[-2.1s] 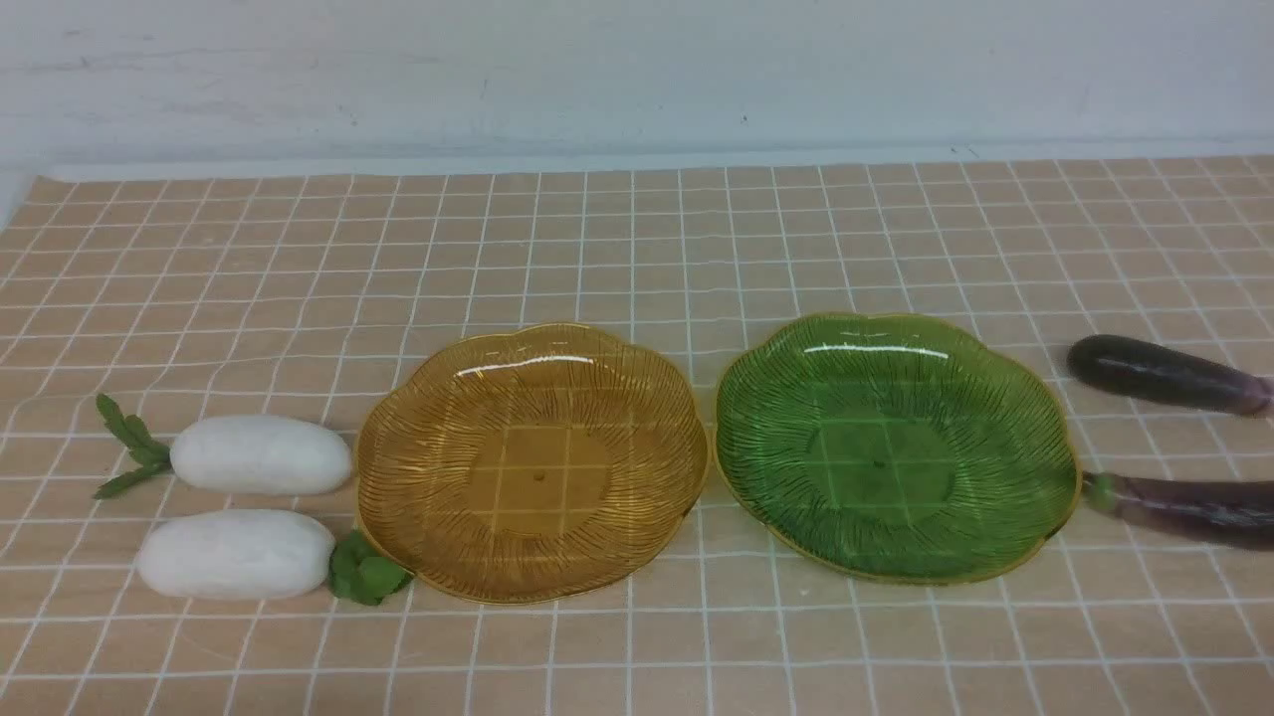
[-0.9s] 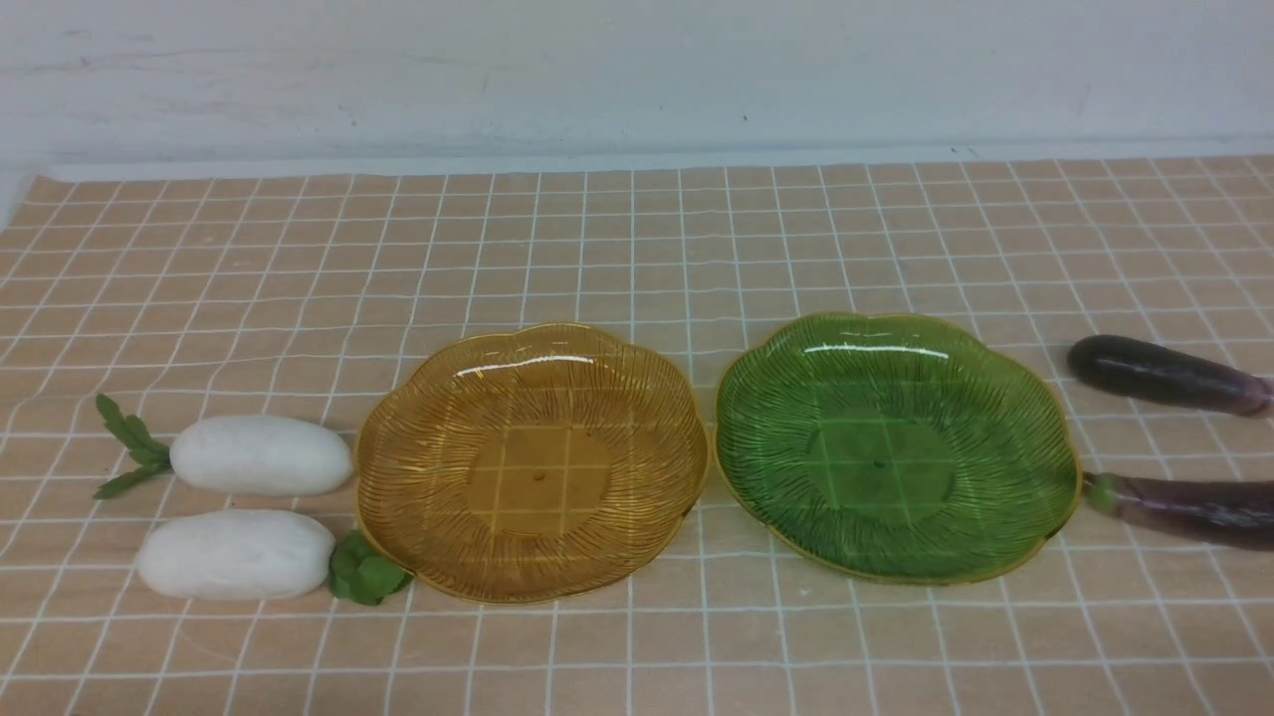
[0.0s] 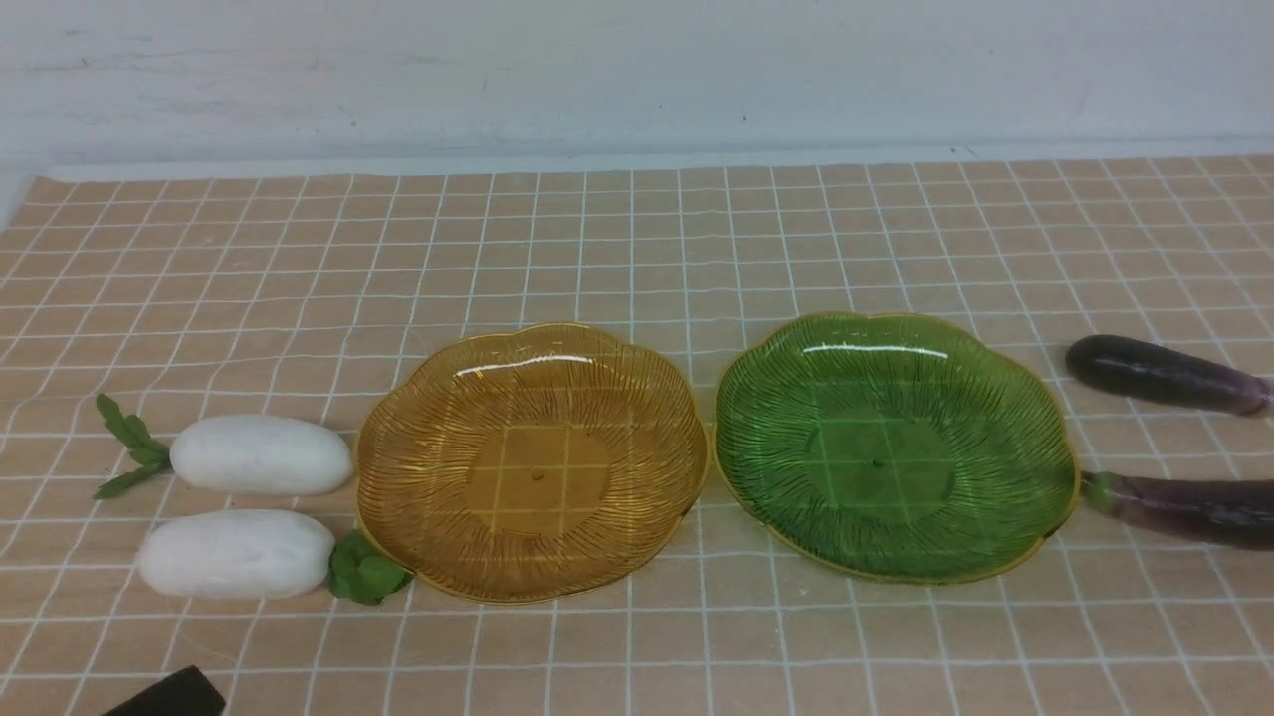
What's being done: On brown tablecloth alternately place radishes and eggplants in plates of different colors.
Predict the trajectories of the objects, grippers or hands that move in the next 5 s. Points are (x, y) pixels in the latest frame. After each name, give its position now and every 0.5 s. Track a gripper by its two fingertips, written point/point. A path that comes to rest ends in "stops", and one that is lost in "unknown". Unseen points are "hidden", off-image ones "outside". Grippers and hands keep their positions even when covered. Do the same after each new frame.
purple eggplant with green stem: (1200, 511) (1200, 511) (1190, 461) (1179, 410) (1169, 360) (918, 466) (848, 489) stops
dark eggplant with pink stem: (1166, 374) (1166, 374) (1166, 374) (1166, 374) (1166, 374) (1166, 374) (1166, 374) (1166, 374) (1165, 356) (1184, 342) (1162, 336)
robot's left gripper: (198, 701)/(198, 701) outside outside outside outside outside outside outside outside outside outside
robot's right gripper: outside outside (1222, 520)/(1269, 456) (1247, 510)/(1267, 465) (883, 439)/(924, 419) (1024, 342)/(1057, 347) (1208, 364)/(1235, 382) (1153, 367)/(1216, 436) (1151, 339)/(1196, 399) (1167, 342)/(1201, 375) (1099, 187)/(1142, 206)

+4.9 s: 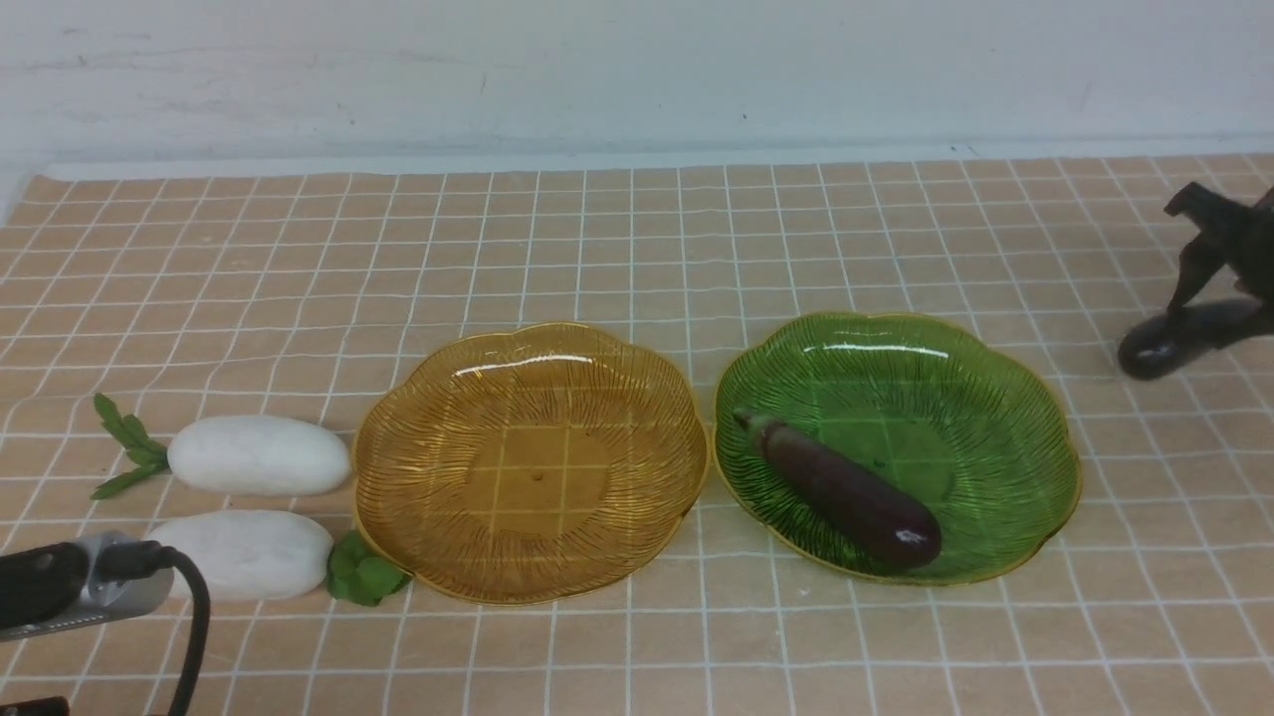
white radish with round leaves: (259, 557) (259, 557) (259, 557) (259, 557) (259, 557) (265, 546) (254, 545) (222, 550) (398, 442) (486, 467) (468, 481)
dark eggplant with pink stem: (1200, 330) (1010, 361) (899, 416) (874, 441) stops
robot's left gripper: outside outside/(253, 708) (81, 663)/(148, 642) (24, 635)/(133, 589) (138, 607)/(234, 537) (220, 586)/(274, 501) (244, 590)/(290, 535) (222, 553)/(289, 527) (429, 451)/(492, 429) (407, 372)/(492, 342) (178, 424)/(258, 380)
robot's right gripper: (1155, 228)/(1198, 252) (896, 383)/(934, 363) (848, 397)/(931, 367) (963, 406)/(999, 396) (978, 429)/(991, 425) (978, 429)/(991, 425) (978, 429)/(991, 425) (970, 431)/(983, 427) (959, 434)/(972, 430) (963, 433)/(976, 429) (984, 427)/(998, 422)

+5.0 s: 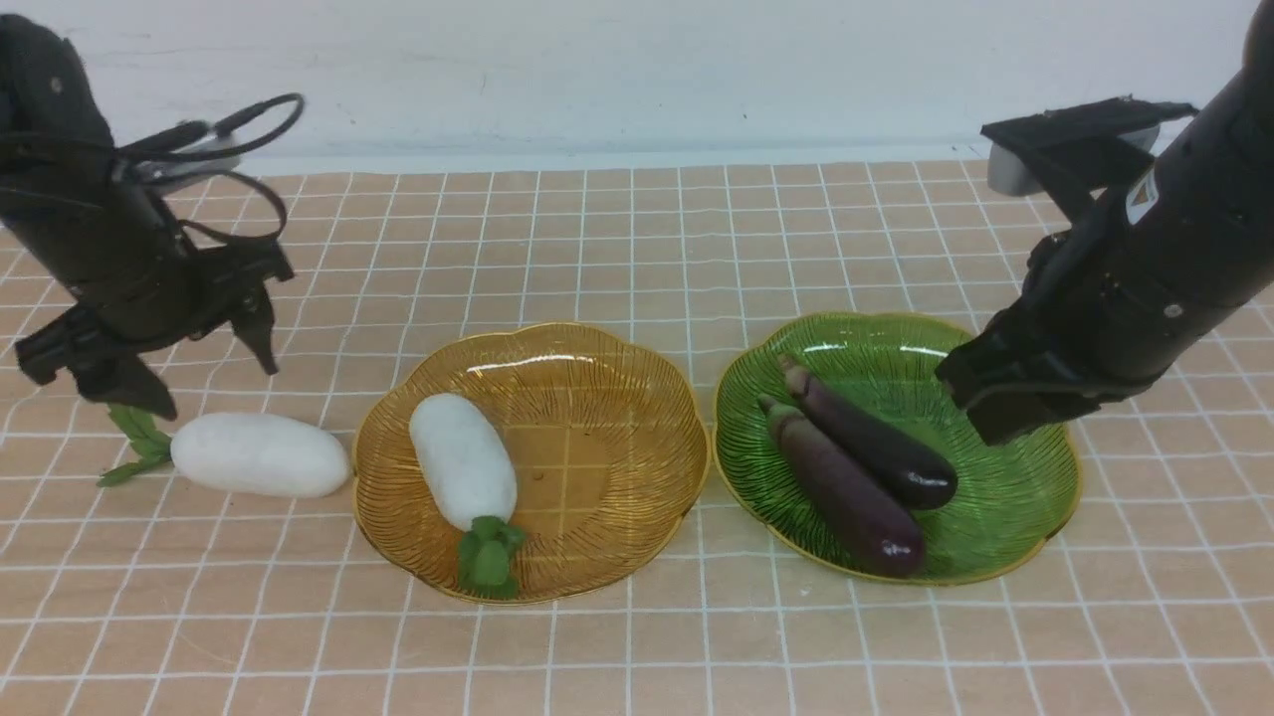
white radish with pointed leaves: (241, 453) (237, 449) (292, 433) (446, 406) (539, 398) (549, 449) (545, 463) stops
robot's left gripper: (178, 424)/(258, 380) (206, 455)/(276, 408) (220, 481)/(284, 439) (394, 335)/(449, 320) (522, 424)/(588, 424) (556, 372)/(567, 372) (561, 372)/(561, 372) (553, 371)/(553, 371) (514, 262)/(514, 262) (174, 416)/(174, 416) outside
robot's right gripper: (984, 427)/(998, 422) (972, 431)/(986, 426) (971, 431)/(985, 426) (978, 428)/(991, 422) (1160, 348)/(1177, 342) outside outside outside outside stops

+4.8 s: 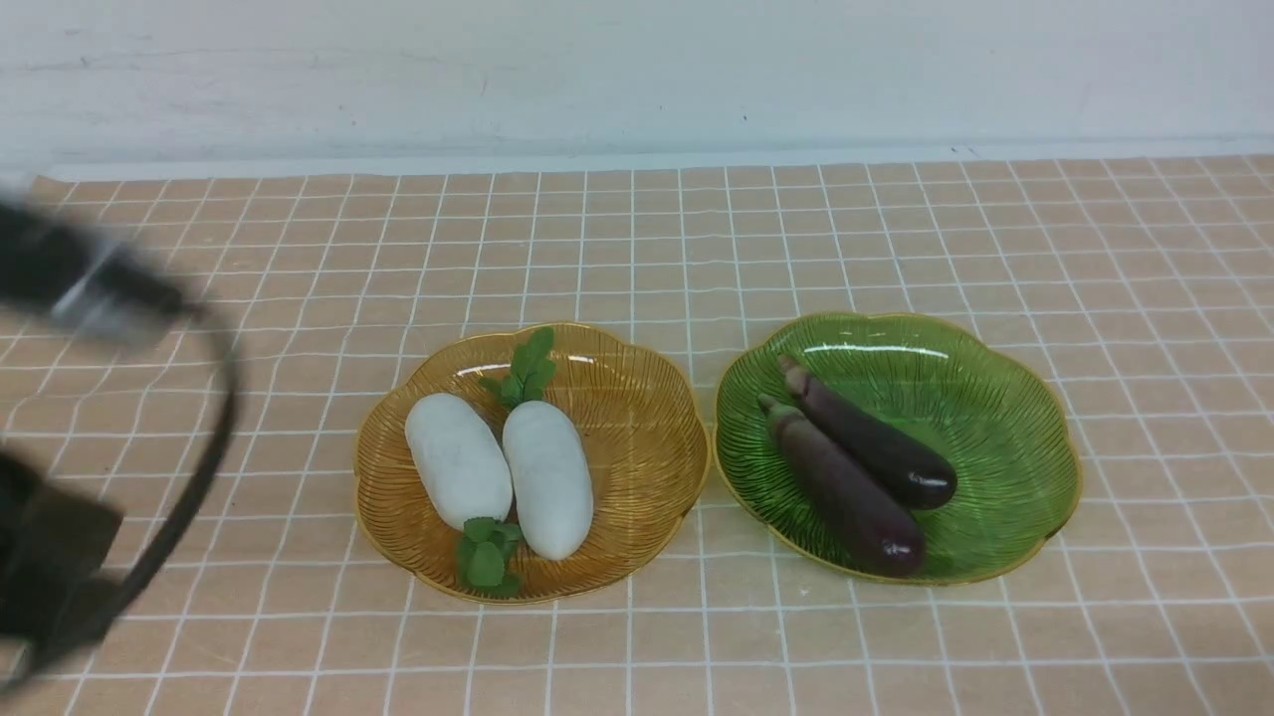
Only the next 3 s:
robot's left gripper: (38, 681)/(38, 681) (49, 621)/(49, 621) (53, 607)/(53, 607) (80, 707)/(80, 707) outside stops

